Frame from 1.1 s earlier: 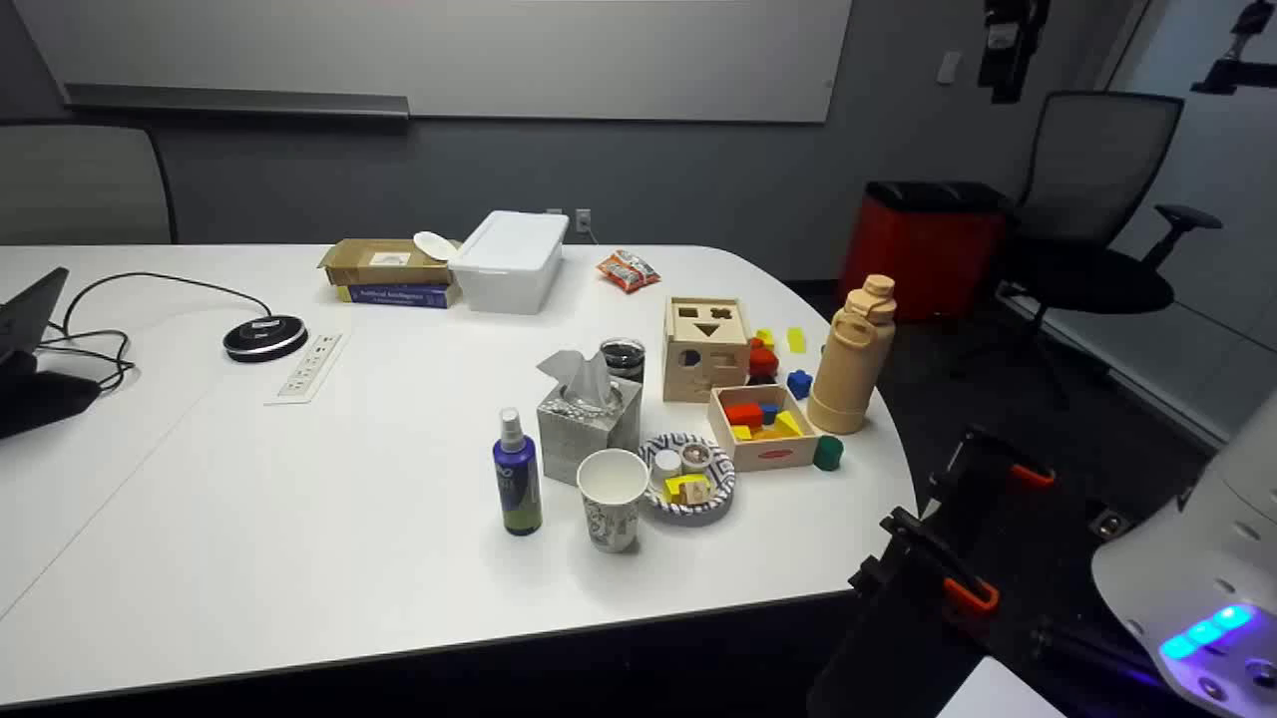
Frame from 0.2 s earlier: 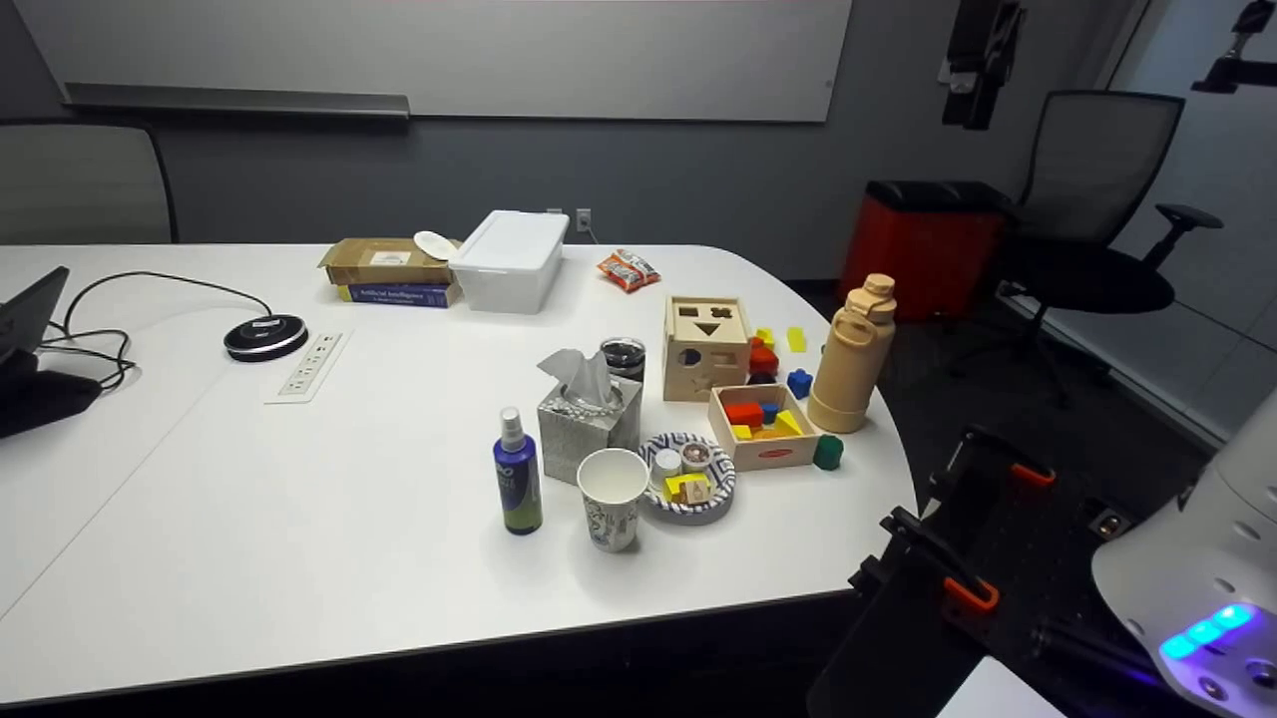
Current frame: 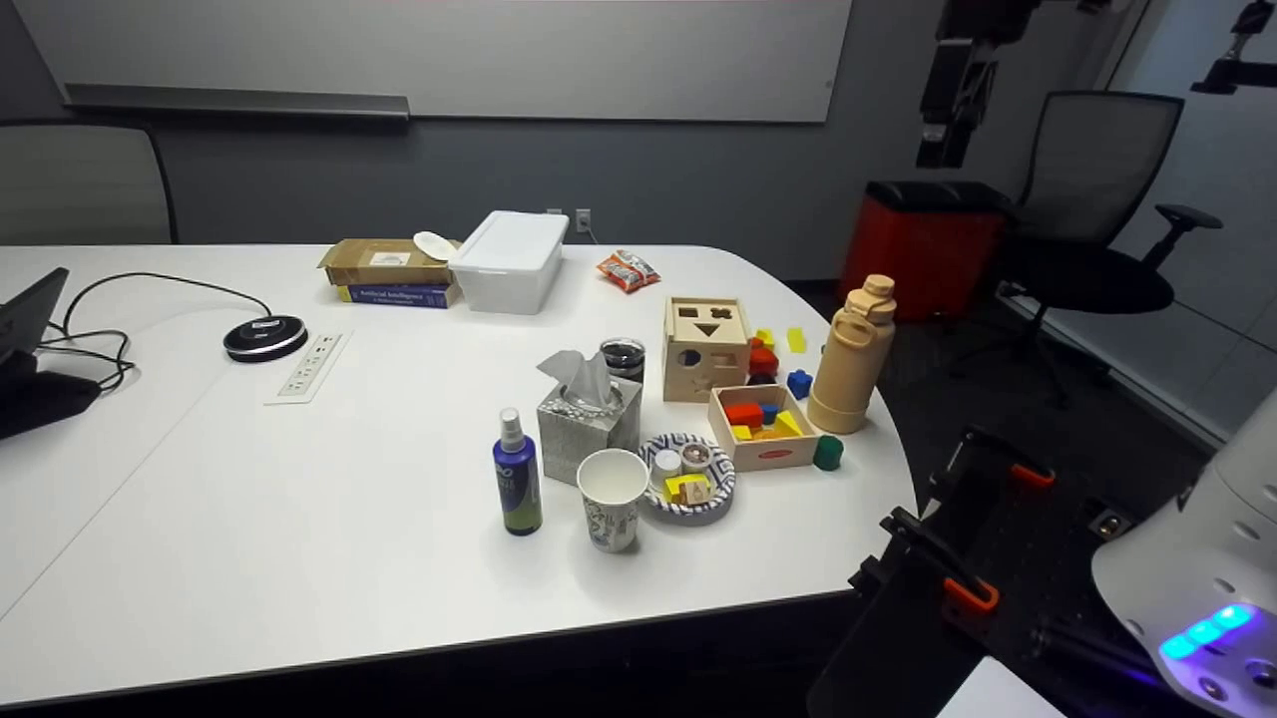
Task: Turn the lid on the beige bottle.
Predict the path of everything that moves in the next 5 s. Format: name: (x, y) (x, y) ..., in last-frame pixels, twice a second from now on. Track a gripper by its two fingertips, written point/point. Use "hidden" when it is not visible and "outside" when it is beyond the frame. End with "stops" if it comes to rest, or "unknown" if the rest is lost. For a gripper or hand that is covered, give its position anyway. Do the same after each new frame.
gripper: (945, 167)/(926, 168) (931, 235)/(905, 243) (931, 268)/(900, 281) (924, 275)/(892, 289) (908, 278)/(881, 289) (886, 284)/(871, 291) (878, 282)/(865, 290) (876, 283)/(871, 293) (879, 284)/(879, 294) (877, 284)/(882, 295) (880, 283)/(890, 294)

